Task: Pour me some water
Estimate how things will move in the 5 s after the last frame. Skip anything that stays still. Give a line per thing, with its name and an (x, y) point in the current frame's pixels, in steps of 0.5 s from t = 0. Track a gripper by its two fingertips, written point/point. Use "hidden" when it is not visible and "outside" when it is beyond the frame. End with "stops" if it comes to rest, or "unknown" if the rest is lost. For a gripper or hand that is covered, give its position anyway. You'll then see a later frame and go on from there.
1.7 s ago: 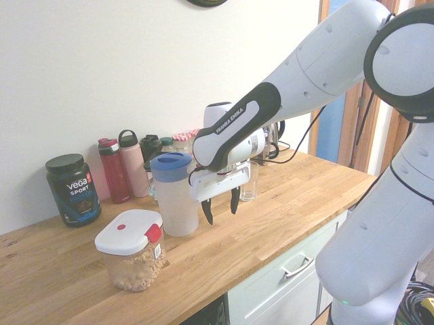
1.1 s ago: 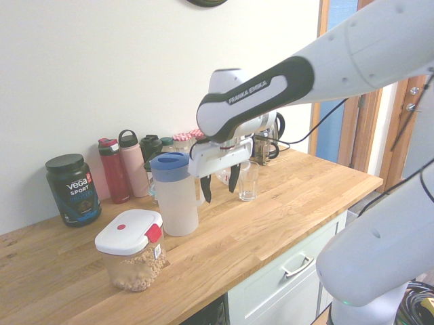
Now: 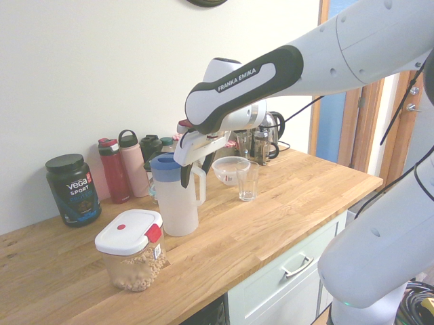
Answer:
translucent pitcher with blue lid: (176, 194) (176, 194) (176, 194) (178, 194) (189, 181) (234, 171) (275, 166) (289, 162) (289, 159) (288, 155) (289, 150)
robot gripper: (185, 188)/(205, 175) (188, 185)/(202, 176) (191, 183)/(199, 177) (193, 182)/(200, 176) (203, 168)/(212, 162) (252, 153)/(258, 148) (295, 146)/(299, 142) (307, 143)/(309, 139) (301, 139)/(302, 135) (294, 135)/(294, 131) (291, 130)/(290, 126)

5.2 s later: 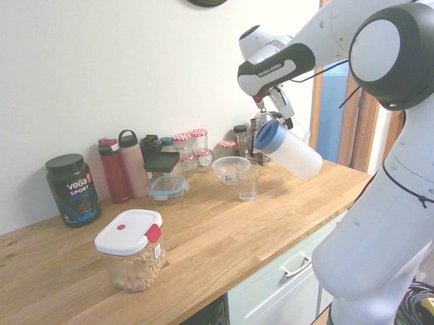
translucent pitcher with blue lid: (289, 149) (291, 148) (284, 152) (281, 147) (279, 137) (287, 132) (286, 141) (254, 149) (216, 160) (190, 179) (177, 192)
robot gripper: (290, 129)/(290, 125) (292, 127)/(291, 124) (285, 132)/(284, 129) (284, 127)/(284, 124) (287, 117)/(288, 114) (302, 113)/(304, 109) (303, 125)/(310, 121) (272, 137)/(281, 132) (232, 150)/(242, 145) (204, 169)/(214, 161) (190, 184)/(200, 176)

